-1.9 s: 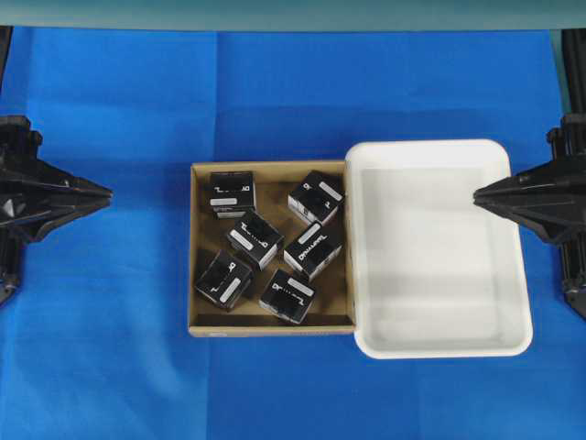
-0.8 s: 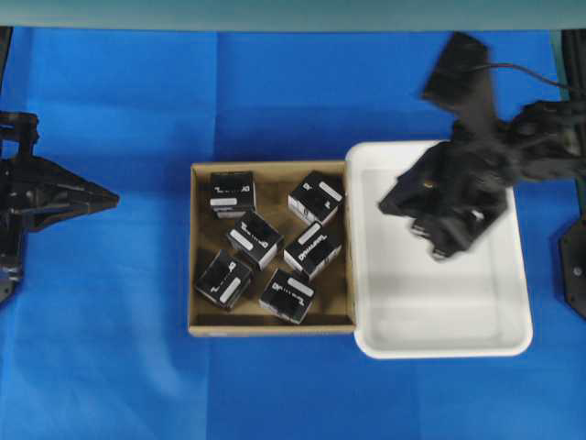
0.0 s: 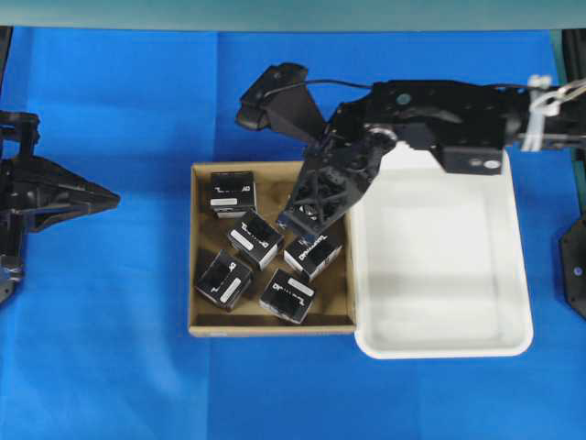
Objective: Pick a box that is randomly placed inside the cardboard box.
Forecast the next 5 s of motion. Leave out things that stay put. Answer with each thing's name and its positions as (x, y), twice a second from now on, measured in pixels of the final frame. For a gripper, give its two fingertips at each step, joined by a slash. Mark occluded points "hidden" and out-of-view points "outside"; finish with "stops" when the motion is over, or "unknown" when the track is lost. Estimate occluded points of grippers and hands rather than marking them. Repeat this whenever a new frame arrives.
small black Dynamixel box: (316, 197) (316, 197) (316, 199) (316, 200) (313, 202) (309, 202) (307, 200) (325, 155) (353, 161) (382, 171) (389, 181)
robot's right gripper: (307, 210)/(307, 210) (296, 211)/(313, 187) (296, 231)/(330, 185) (295, 220)/(329, 174) (295, 228)/(329, 183) (291, 218)/(315, 191) (288, 217)/(312, 190) (301, 157)/(328, 126) (377, 156)/(404, 124) (397, 184)/(403, 144) (397, 207)/(395, 170)

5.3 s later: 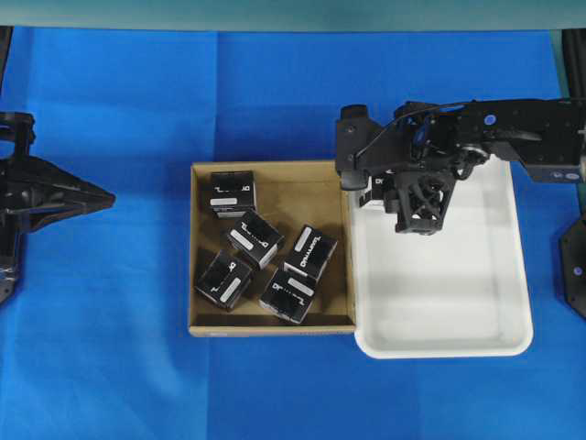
robot's left gripper: (101, 189)/(101, 189) (100, 189)/(100, 189) (97, 190)/(97, 190) (97, 190)/(97, 190) (97, 191)/(97, 191) (98, 192)/(98, 192) (96, 190)/(96, 190) (77, 181)/(77, 181) (76, 179)/(76, 179) stops
robot's right gripper: (388, 209)/(386, 172) (393, 209)/(392, 173) (388, 216)/(387, 159) (372, 193)/(376, 129) (363, 167)/(374, 91) (418, 195)/(423, 111) (444, 221)/(443, 132) (466, 240)/(460, 153) (470, 240)/(464, 154) stops

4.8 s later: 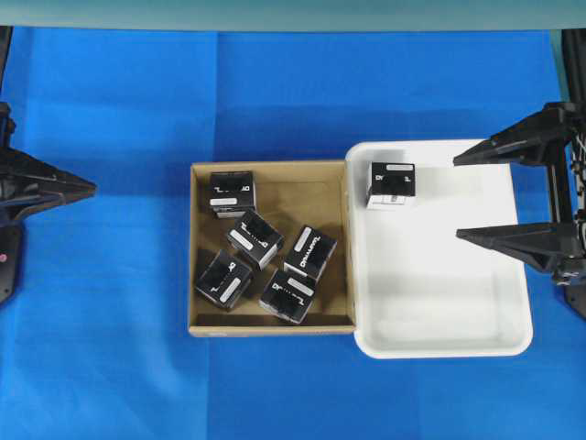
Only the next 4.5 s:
robot's right gripper: (469, 243)/(462, 158) (469, 243)/(462, 158) (469, 243)/(462, 158) (468, 243)/(462, 159) (469, 245)/(462, 161) (470, 245)/(464, 162) (471, 247)/(465, 166) (476, 247)/(469, 166) stops

